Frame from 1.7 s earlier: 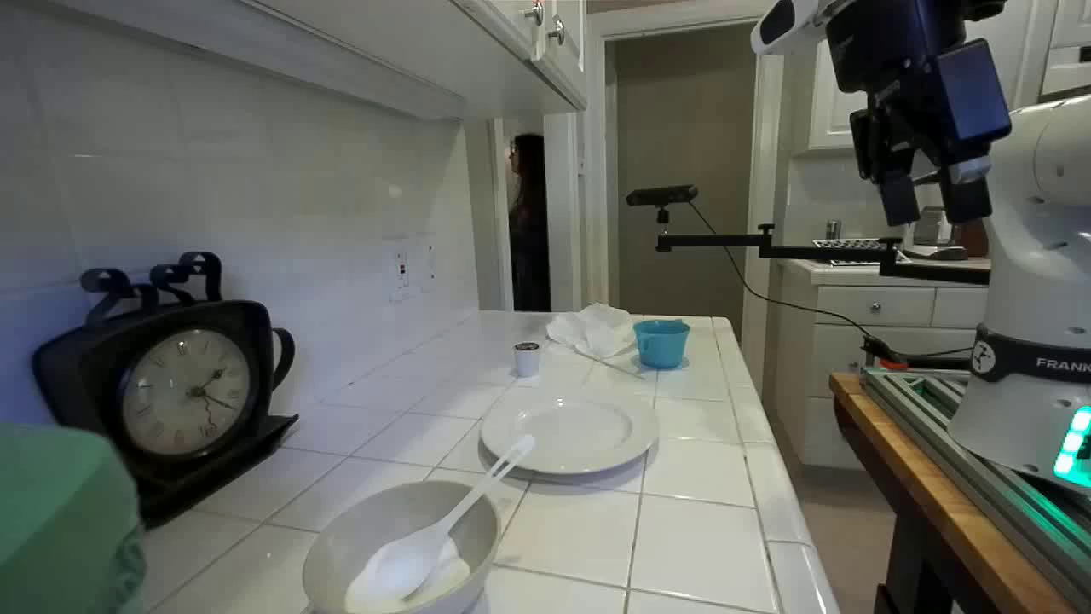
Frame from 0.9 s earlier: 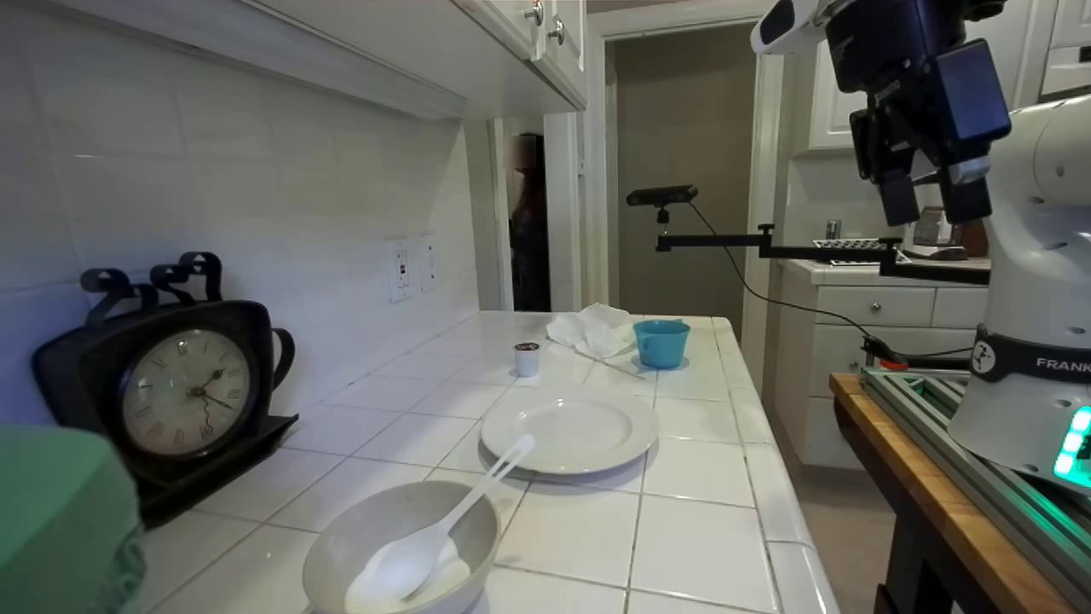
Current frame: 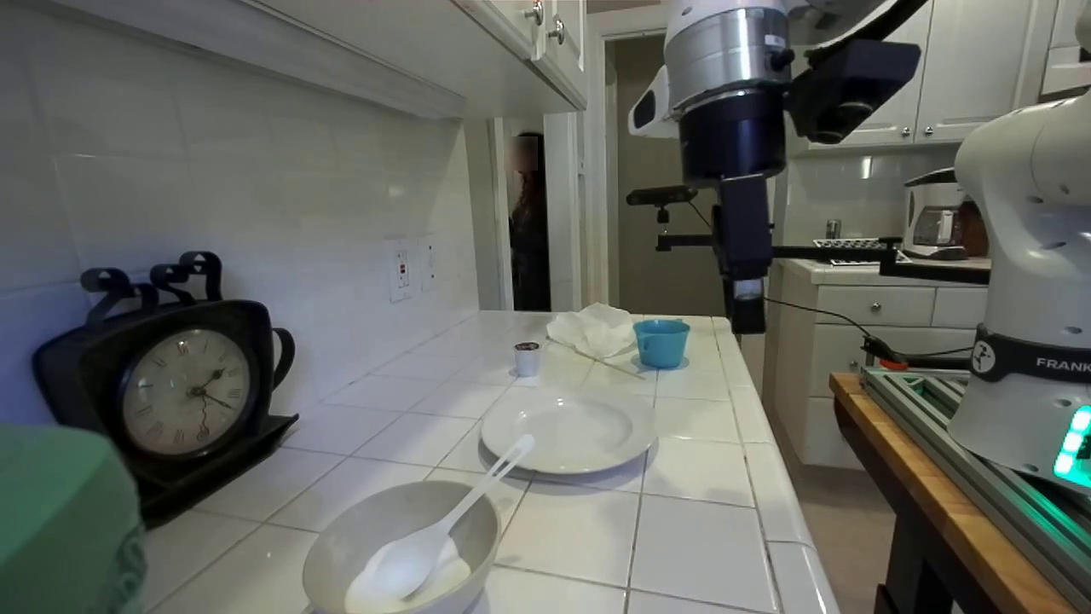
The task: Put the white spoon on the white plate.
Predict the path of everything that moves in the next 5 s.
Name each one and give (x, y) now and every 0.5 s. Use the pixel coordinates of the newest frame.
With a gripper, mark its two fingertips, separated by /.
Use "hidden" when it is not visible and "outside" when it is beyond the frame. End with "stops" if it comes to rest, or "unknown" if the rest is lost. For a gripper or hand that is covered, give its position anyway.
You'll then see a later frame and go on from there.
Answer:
white plastic spoon: (436, 530) (436, 530) (436, 530) (436, 530) (436, 530) (437, 532) (437, 528) (429, 501) (419, 491) (410, 463) (425, 433)
grey bowl of white powder: (402, 556) (402, 556) (402, 556) (402, 556) (402, 556) (402, 556) (399, 551) (385, 532) stops
gripper: (734, 318)/(744, 334) (654, 360)/(645, 379) (593, 395)/(571, 422) (554, 421)/(528, 449) (546, 432)/(526, 455) (543, 442)/(528, 461) (531, 460)/(526, 466) (517, 457)/(516, 458) (504, 449)/(503, 450) (493, 421)/(492, 421) (520, 396)/(519, 396)

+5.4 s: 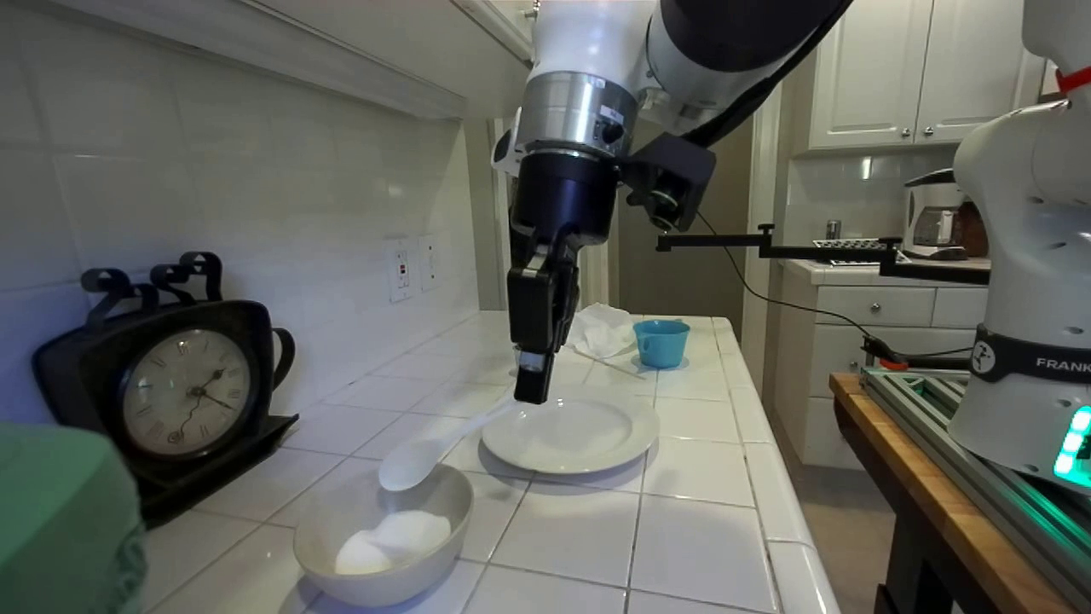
white plastic spoon: (448, 442) (452, 437) (460, 405) (510, 382) (555, 371) (587, 388) (596, 397) (602, 415) (600, 426) (597, 425) (590, 420)
gripper: (530, 399)/(529, 400) (534, 398)/(533, 399) (542, 368)/(541, 368) (583, 345)/(581, 344) (624, 336)/(623, 335) (650, 358)/(649, 356) (656, 368)/(654, 367) (662, 389)/(661, 388) (667, 402)/(666, 401) (665, 403)/(663, 402) (654, 399)/(653, 398)

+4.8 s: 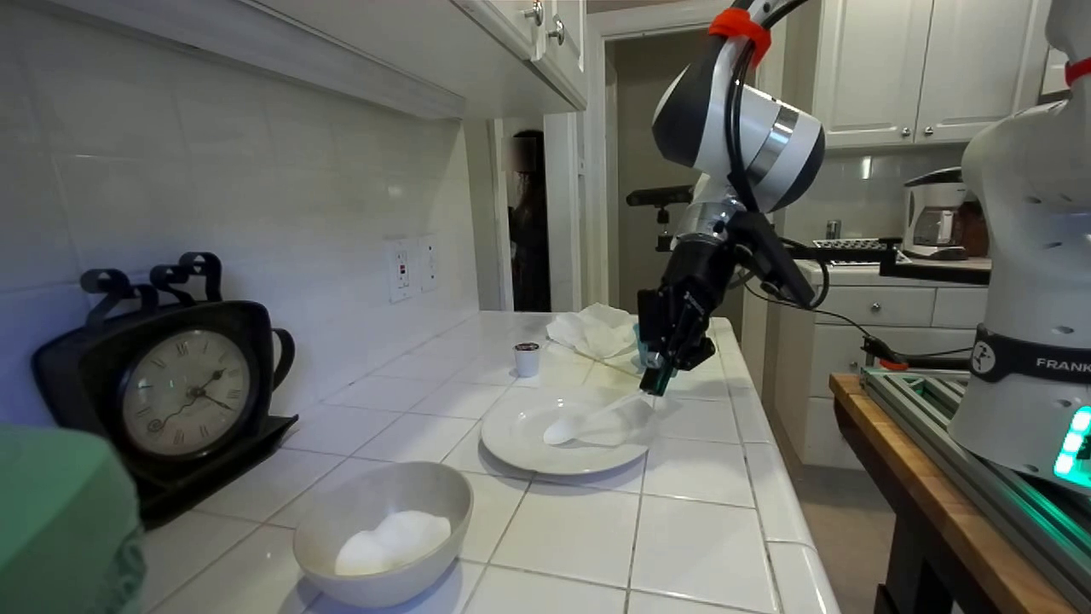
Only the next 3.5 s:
white plastic spoon: (593, 418) (585, 424) (578, 428) (580, 438) (592, 445) stops
gripper: (655, 395)/(653, 394) (652, 407)/(651, 406) (647, 413)/(644, 409) (658, 427)/(633, 397) (672, 412)/(636, 383) (674, 370)/(641, 361) (697, 303)/(673, 319) (700, 301)/(675, 317)

